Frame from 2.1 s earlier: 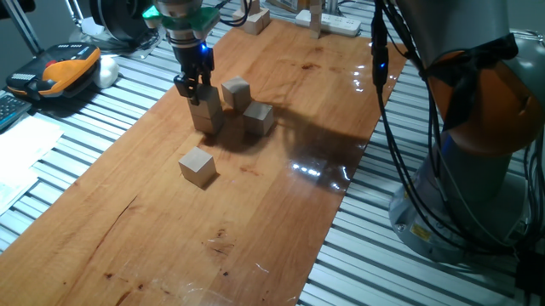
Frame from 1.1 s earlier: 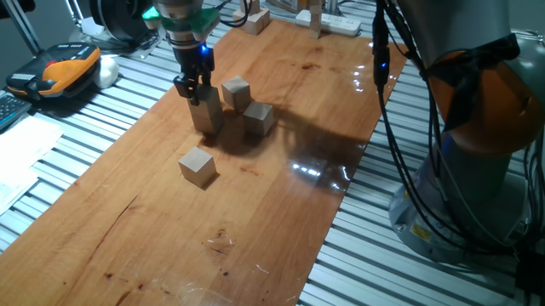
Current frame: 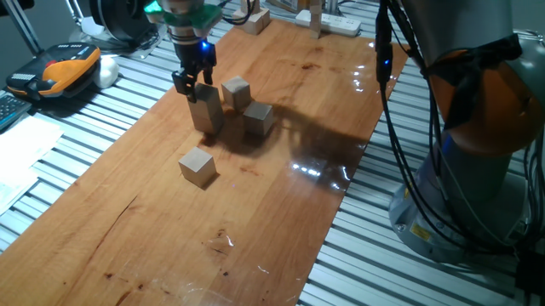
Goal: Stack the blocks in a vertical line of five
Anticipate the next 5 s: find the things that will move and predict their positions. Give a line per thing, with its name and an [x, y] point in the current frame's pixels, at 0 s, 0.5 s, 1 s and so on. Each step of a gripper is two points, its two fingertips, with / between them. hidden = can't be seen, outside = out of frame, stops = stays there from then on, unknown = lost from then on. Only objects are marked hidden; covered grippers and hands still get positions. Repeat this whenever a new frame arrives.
gripper: [194, 100]/[208, 84] [191, 92]/[205, 78] [197, 88]/[203, 82] [199, 85]/[201, 84] [199, 84]/[199, 84] [187, 94]/[187, 94] [180, 115]/[180, 115] [178, 126]/[178, 126] [178, 134]/[178, 134] [180, 142]/[180, 142] [181, 147]/[181, 147]

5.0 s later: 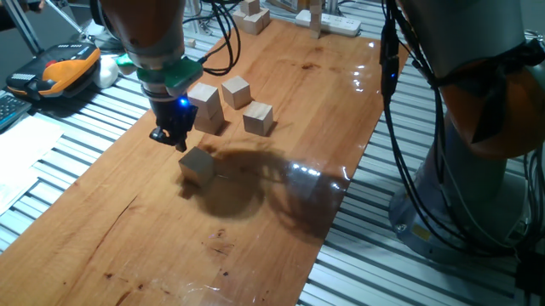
gripper: [181, 147]/[181, 147] [181, 148]/[181, 148] [176, 151]/[186, 144] [169, 155]/[190, 139] [167, 160]/[194, 135] [170, 163]/[196, 139] [174, 164]/[200, 140] [175, 164]/[202, 141] [178, 165]/[201, 144] [180, 167]/[200, 149] [183, 170]/[204, 151]

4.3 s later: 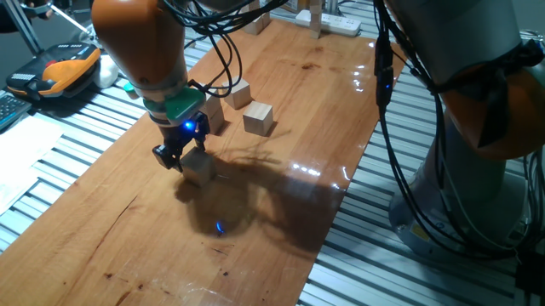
wooden cube block: [198, 167] [198, 167] [198, 167] [198, 167] [198, 167] [198, 167] [198, 166] [195, 158] [188, 140] [187, 131] [188, 120]
gripper: [180, 167]/[200, 149] [181, 169]/[202, 150] [186, 169]/[205, 150] [186, 170]/[206, 151] [187, 170]/[206, 152] [188, 171]/[206, 153] [190, 170]/[205, 155] [187, 161]/[202, 146] [180, 147]/[195, 131] [177, 130]/[192, 116] [176, 116]/[193, 106]

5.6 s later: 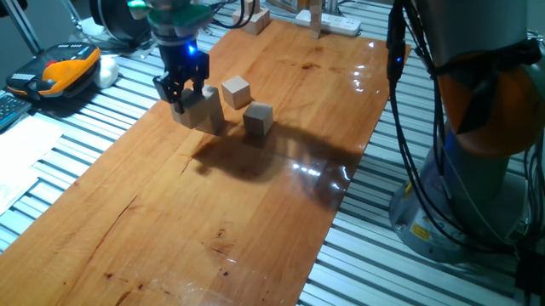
wooden cube block: [190, 108] [193, 102] [196, 97] [199, 93] [199, 89] [200, 87] [200, 87] [199, 86] [201, 85] [205, 84] [206, 84]
gripper: [180, 111]/[197, 100] [185, 105]/[201, 93] [189, 101]/[204, 89] [192, 96]/[206, 83] [194, 92]/[207, 79] [195, 89]/[208, 76] [194, 88]/[207, 75] [193, 88]/[206, 75] [196, 87]/[208, 74] [200, 86]/[211, 73] [201, 86]/[212, 72]

